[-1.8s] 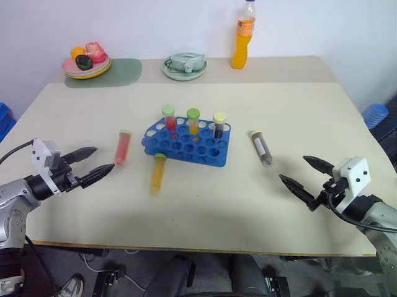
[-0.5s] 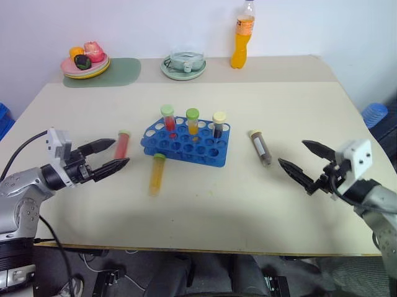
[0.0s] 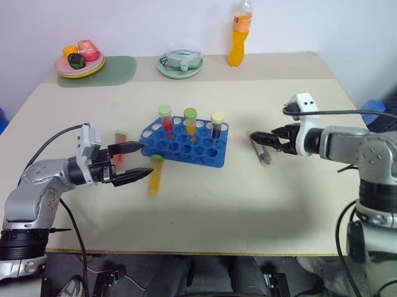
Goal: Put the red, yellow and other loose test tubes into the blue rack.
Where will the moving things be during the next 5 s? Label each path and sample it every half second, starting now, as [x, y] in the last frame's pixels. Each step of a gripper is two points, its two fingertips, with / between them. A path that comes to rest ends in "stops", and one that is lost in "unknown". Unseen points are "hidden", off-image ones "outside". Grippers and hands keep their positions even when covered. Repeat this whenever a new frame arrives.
dark test tube with cream cap: [260, 147] [252, 144] [249, 144] [230, 137] [211, 131] [196, 130] [192, 133] [194, 135] [194, 136] [193, 140] [195, 145]
yellow test tube with green cap: [155, 176] [149, 178] [148, 178] [147, 178] [145, 179] [143, 180] [141, 180] stops
red test tube with pale green cap: [118, 150] [111, 153] [109, 153] [108, 153] [107, 154] [103, 155] [102, 156] stops
left gripper: [145, 145]/[154, 170] [153, 150]/[161, 174] [153, 155]/[161, 180] [150, 153]/[159, 176] [147, 151]/[157, 172] [145, 149]/[156, 170] [142, 148]/[153, 171] [140, 148]/[152, 170] [140, 148]/[152, 170] [141, 147]/[154, 168] [136, 148]/[153, 163]
right gripper: [254, 135]/[249, 135] [247, 138]/[245, 142] [251, 137]/[243, 143] [233, 128]/[222, 135] [214, 118]/[202, 128] [200, 117]/[187, 126] [196, 121]/[183, 128] [198, 123]/[185, 129] [198, 126]/[185, 132] [199, 127]/[184, 137] [217, 137]/[200, 159]

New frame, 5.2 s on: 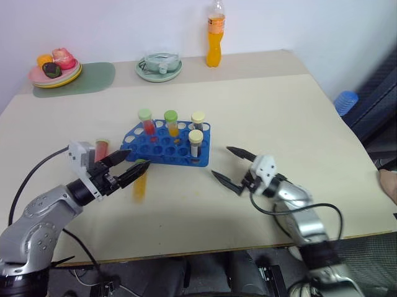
dark test tube with cream cap: [195, 145] [199, 145] [202, 145] stops
yellow test tube with green cap: [140, 181] [143, 179] [147, 177] [145, 178] [141, 176] [139, 167] [153, 127] [177, 132] [179, 138] [176, 140] [178, 143]
red test tube with pale green cap: [100, 157] [105, 155] hidden hidden hidden [109, 153] [108, 154] [108, 154] [110, 154] [108, 154] hidden
left gripper: [132, 150]/[151, 161] [141, 161]/[145, 168] [149, 162]/[147, 167] [155, 160]/[154, 163] [146, 163]/[152, 166] [149, 154]/[141, 172] [146, 115]/[161, 118] [171, 122]/[185, 124] [174, 128]/[190, 132] [164, 125]/[193, 137] [129, 104]/[154, 114]
right gripper: [226, 147]/[211, 171] [235, 149]/[225, 178] [239, 156]/[234, 189] [239, 157]/[234, 191] [238, 155]/[233, 190] [237, 149]/[231, 184] [244, 150]/[236, 183] [254, 150]/[243, 182] [257, 148]/[245, 180] [256, 145]/[243, 176] [247, 143]/[236, 174]

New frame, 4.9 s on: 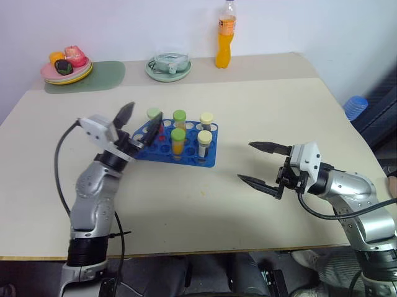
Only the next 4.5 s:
red test tube with pale green cap: hidden [109, 153] [104, 155] [100, 154] [92, 142] [109, 129] [136, 127] [150, 132] [149, 135] [147, 139]
left gripper: [134, 102]/[163, 112] [100, 119]/[99, 126] [115, 140]/[115, 144] [103, 145]/[115, 151] [100, 136]/[102, 148] [114, 122]/[117, 138] [131, 118]/[144, 123] [145, 124]/[159, 127] [143, 129]/[165, 136] [138, 129]/[167, 141]
right gripper: [248, 144]/[237, 174] [241, 142]/[232, 173] [234, 141]/[227, 175] [232, 141]/[226, 176] [231, 141]/[225, 175] [236, 141]/[229, 175] [246, 141]/[236, 174] stops

